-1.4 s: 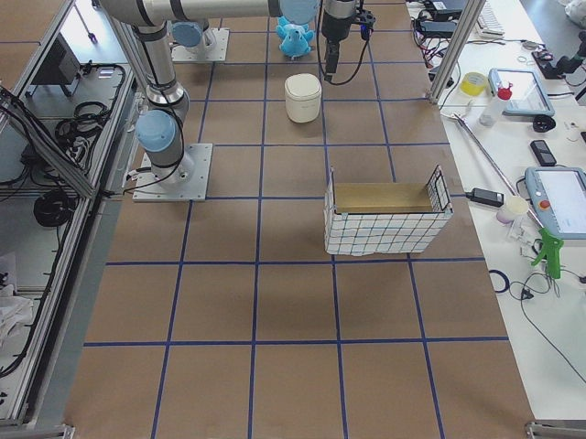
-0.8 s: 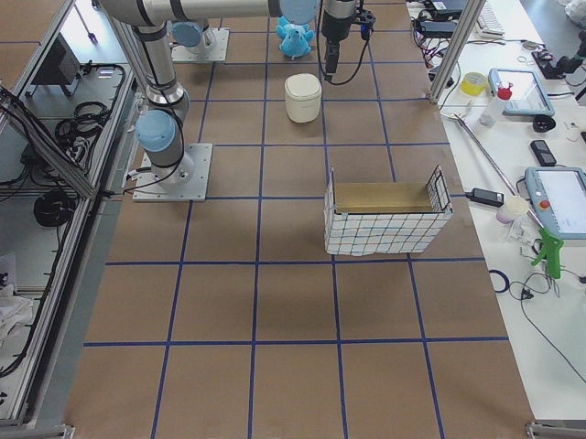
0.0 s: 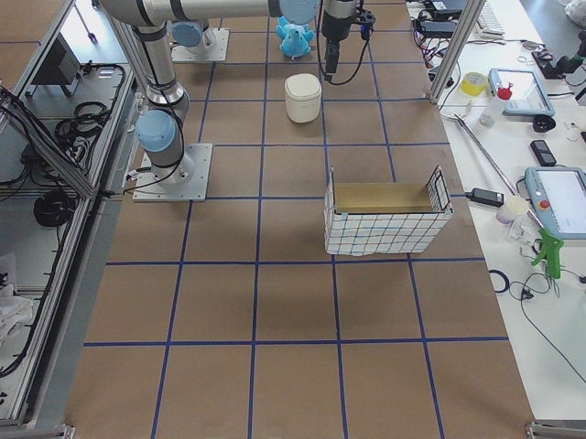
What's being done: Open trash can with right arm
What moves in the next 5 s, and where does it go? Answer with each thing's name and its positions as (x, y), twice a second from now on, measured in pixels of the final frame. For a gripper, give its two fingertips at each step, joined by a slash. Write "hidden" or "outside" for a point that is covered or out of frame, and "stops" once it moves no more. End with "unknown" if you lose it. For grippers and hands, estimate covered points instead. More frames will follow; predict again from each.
robot's right gripper: (328, 61)/(328, 80) (328, 57)/(326, 76) (315, 45)/(312, 53) (306, 67)/(306, 67) (302, 73)/(302, 73) (298, 78)/(298, 79) (301, 84)/(301, 84) (299, 90)/(299, 90) (300, 88)/(300, 88) (301, 73)/(301, 74) (305, 58)/(305, 58)

